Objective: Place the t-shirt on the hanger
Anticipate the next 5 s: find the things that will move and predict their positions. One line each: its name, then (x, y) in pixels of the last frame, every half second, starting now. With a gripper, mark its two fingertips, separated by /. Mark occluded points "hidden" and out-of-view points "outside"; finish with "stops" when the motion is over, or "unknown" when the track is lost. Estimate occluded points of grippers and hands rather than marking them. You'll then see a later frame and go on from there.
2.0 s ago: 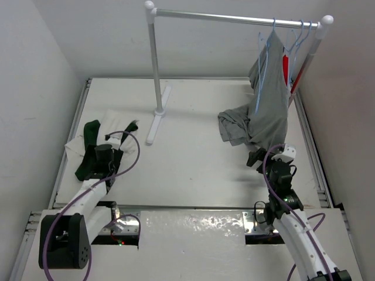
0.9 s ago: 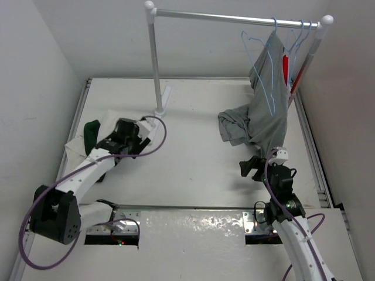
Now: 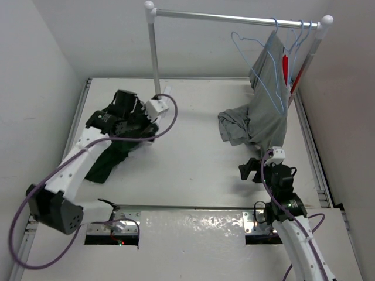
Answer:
white t-shirt with green sleeves: (116, 142) (145, 147) (163, 149) (181, 152) (181, 152) (180, 153) (177, 154) (175, 162) (177, 168) (178, 163) (178, 163)
robot's left gripper: (147, 127)/(148, 128) (162, 89)/(163, 90) (155, 152)/(160, 159) (156, 148)/(160, 158) (159, 162)/(159, 162) (162, 156)/(162, 156) (158, 155)/(158, 155) (151, 141)/(152, 142) (135, 127)/(143, 133) (164, 135)/(172, 145) (168, 144)/(171, 148)
robot's right gripper: (240, 166)/(258, 166) (238, 164)/(256, 161) (233, 166)/(249, 161) (220, 174)/(232, 169) (200, 173)/(206, 169) (184, 157)/(191, 153) (190, 151)/(190, 151) (193, 156)/(193, 156) (197, 154)/(197, 153) (195, 141)/(196, 140) (195, 144)/(195, 144)

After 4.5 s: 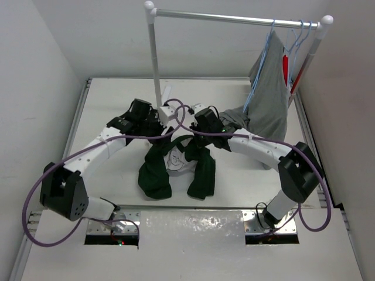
light blue wire hanger: (261, 66) (261, 66) (260, 66) (260, 66) (260, 66) (260, 66) (261, 67) (263, 62) (236, 104) (222, 143) (217, 146)
robot's left gripper: (163, 134)/(171, 145) (168, 145)/(172, 149) (165, 130)/(165, 131) (165, 131)/(166, 132) (163, 132)/(163, 132) (162, 131)/(162, 131) (162, 131)/(162, 132) (162, 131)/(162, 132) (163, 129)/(163, 130) (165, 125)/(166, 125) (167, 125)/(167, 125)
robot's right gripper: (196, 141)/(196, 141) (195, 144)/(196, 144) (196, 145)/(196, 145) (189, 155)/(204, 142) (203, 98)/(223, 84) (247, 62)/(272, 56) (261, 68)/(265, 67) (265, 64)/(265, 64) (242, 90)/(242, 90) (227, 145)/(227, 145) (218, 148)/(219, 148)

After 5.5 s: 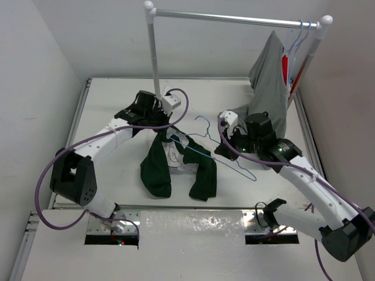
light blue wire hanger: (212, 148) (209, 145) (204, 141) (202, 137) (199, 141) (195, 146) (193, 150) (193, 149) (193, 148) (194, 146) (194, 145)
robot's left gripper: (168, 126)/(168, 126) (171, 132)/(172, 132) (177, 131)/(177, 132) (177, 132)/(177, 133) (185, 137)/(185, 138) (160, 120)/(167, 138) (150, 151)/(158, 167) (156, 142)/(156, 143) (138, 122)/(142, 127) (152, 116)/(157, 135) (162, 120)/(161, 135)
robot's right gripper: (215, 150)/(215, 150) (209, 145)/(209, 145) (205, 139)/(205, 139) (214, 131)/(214, 131) (206, 132)/(206, 132) (203, 149)/(203, 149) (200, 143)/(200, 142) (199, 143)/(199, 143) (198, 141)/(198, 141) stops

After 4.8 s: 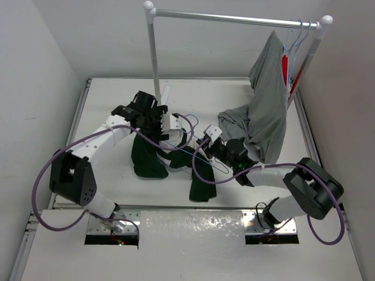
white t-shirt with green sleeves: (175, 157) (175, 158) (174, 158) (173, 156) (172, 155) (172, 155) (176, 154) (195, 148) (196, 149) (194, 152) (194, 152)
light blue wire hanger: (194, 146) (194, 145) (193, 140) (188, 128) (184, 118) (181, 116) (179, 116) (179, 125) (181, 130) (178, 134) (180, 136)
robot's left gripper: (159, 120)/(159, 138) (164, 132)/(164, 134) (175, 136)/(175, 138) (174, 133)/(174, 134) (165, 120)/(166, 121) (165, 119)/(166, 120) (156, 117)/(157, 118) (157, 130)/(157, 131) (159, 126)/(159, 127) (157, 130)/(158, 131) (161, 132)/(161, 132)
robot's right gripper: (196, 140)/(196, 140) (197, 140)/(197, 140) (193, 137)/(193, 137) (188, 138)/(198, 126) (205, 117)/(212, 115) (179, 138)/(188, 137) (190, 145)/(190, 145) (221, 129)/(221, 129) (221, 130)/(234, 128) (226, 126)/(240, 118) (190, 138)/(194, 131)

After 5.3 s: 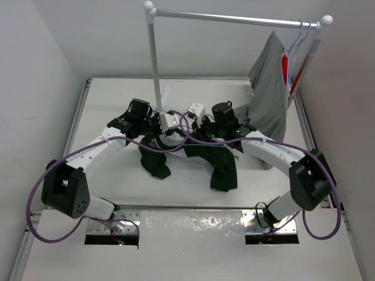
white t-shirt with green sleeves: (193, 152) (188, 152) (187, 152) (186, 151) (187, 151) (187, 151) (187, 151) (187, 150) (187, 152) (185, 156) (185, 157)
light blue wire hanger: (182, 136) (183, 138) (182, 133) (180, 115) (179, 113) (178, 119) (177, 126) (178, 131) (184, 134) (182, 138) (185, 138)
robot's left gripper: (165, 132)/(165, 133) (174, 130)/(174, 132) (174, 130)/(175, 131) (164, 118)/(164, 119) (164, 117)/(165, 118) (162, 117)/(163, 118) (157, 130)/(157, 131) (156, 125)/(156, 126) (171, 132)/(171, 133) (174, 140)/(174, 141) (173, 138)/(173, 139)
robot's right gripper: (190, 136)/(190, 136) (192, 133)/(192, 133) (190, 134)/(196, 125) (210, 116)/(226, 112) (181, 134)/(191, 133) (187, 137)/(187, 137) (214, 128)/(214, 128) (219, 127)/(219, 127) (199, 130)/(202, 128) (189, 141)/(195, 129) (188, 141)/(188, 141)

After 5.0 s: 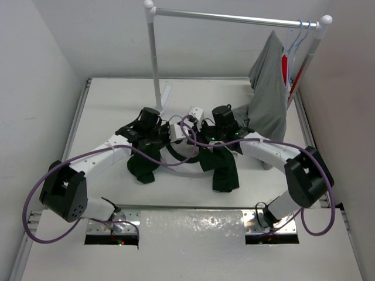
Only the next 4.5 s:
white t-shirt with green sleeves: (185, 157) (188, 156) (194, 155) (201, 147) (220, 108) (241, 108) (238, 111) (239, 107) stops
light blue wire hanger: (185, 138) (198, 136) (203, 134) (212, 122) (239, 68) (258, 61) (262, 63) stops
robot's left gripper: (173, 139)/(173, 139) (160, 123)/(165, 141) (161, 136)/(162, 138) (145, 115)/(158, 128) (123, 83)/(144, 96) (128, 93)/(147, 106) (129, 100)/(148, 113) (125, 112)/(144, 122) (112, 128)/(133, 131) (114, 129)/(135, 133)
robot's right gripper: (188, 141)/(188, 141) (210, 137)/(210, 136) (214, 134)/(214, 134) (222, 126)/(222, 126) (250, 73)/(251, 72) (264, 58)/(264, 58) (266, 58)/(266, 58) (257, 78)/(284, 76) (224, 171)/(239, 166) (232, 156)/(250, 152)

